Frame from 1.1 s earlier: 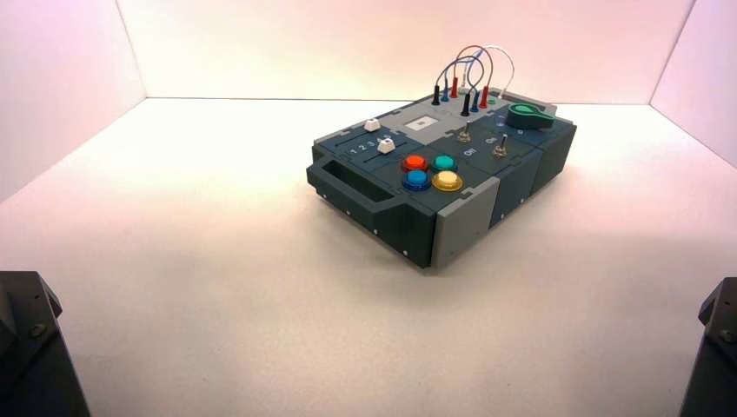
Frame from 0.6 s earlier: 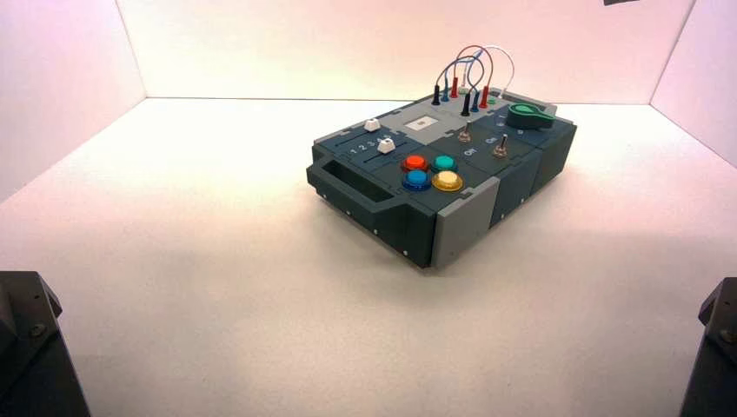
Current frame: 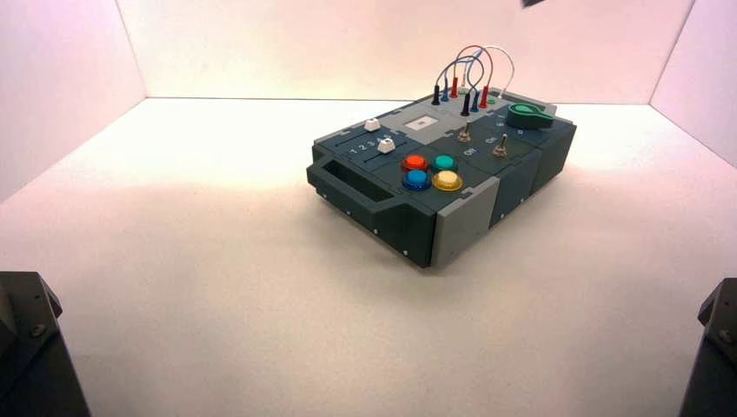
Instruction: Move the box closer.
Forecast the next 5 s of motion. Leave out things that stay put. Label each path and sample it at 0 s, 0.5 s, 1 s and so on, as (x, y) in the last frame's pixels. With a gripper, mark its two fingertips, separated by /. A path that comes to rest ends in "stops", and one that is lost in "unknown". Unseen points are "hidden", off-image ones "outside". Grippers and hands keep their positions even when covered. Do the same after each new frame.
dark control box with buttons and wires: (442, 168) (442, 168) (442, 168) (442, 168) (442, 168) (442, 168) (442, 169) (443, 175) (443, 185) (440, 198) (433, 214)
robot's left gripper: outside outside (333, 8)/(333, 8) (331, 21)/(331, 21) (339, 68)/(339, 68) (353, 109)/(353, 109) (351, 119)/(351, 119) (361, 127)/(361, 127) (362, 132)/(362, 132) (357, 131)/(357, 131) (351, 137)/(351, 137)
robot's right gripper: outside (506, 18)/(506, 18) (480, 51)/(481, 51) (471, 75)/(471, 75) (468, 79)/(468, 79) (468, 80)/(469, 80) (471, 84)/(471, 84) (480, 90)/(480, 90) (490, 97)/(490, 97) (494, 112)/(494, 112) (501, 132)/(501, 132)

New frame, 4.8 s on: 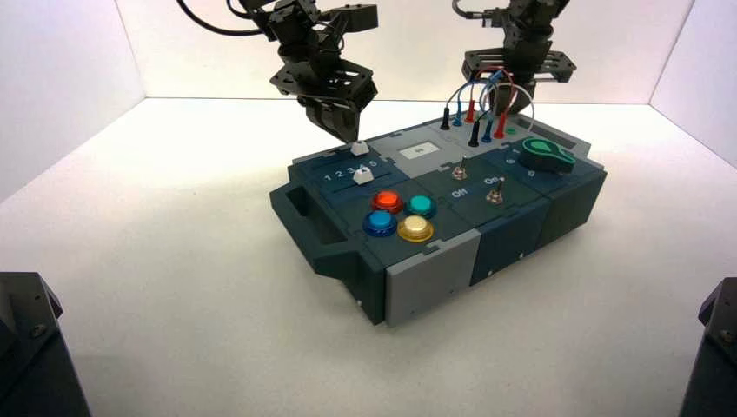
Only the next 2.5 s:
dark control box with buttons and wires: (436, 207) (428, 223) (427, 226) (423, 238) stops
robot's left gripper: (351, 139)/(351, 139) (350, 144)/(350, 144) (349, 154)/(349, 154) (351, 157)/(351, 157) (354, 142)/(354, 142) outside
robot's right gripper: (497, 126)/(497, 126) (506, 142)/(506, 142) (509, 142)/(510, 142) (507, 146)/(507, 146) (504, 136)/(505, 136) (469, 8)/(469, 8)

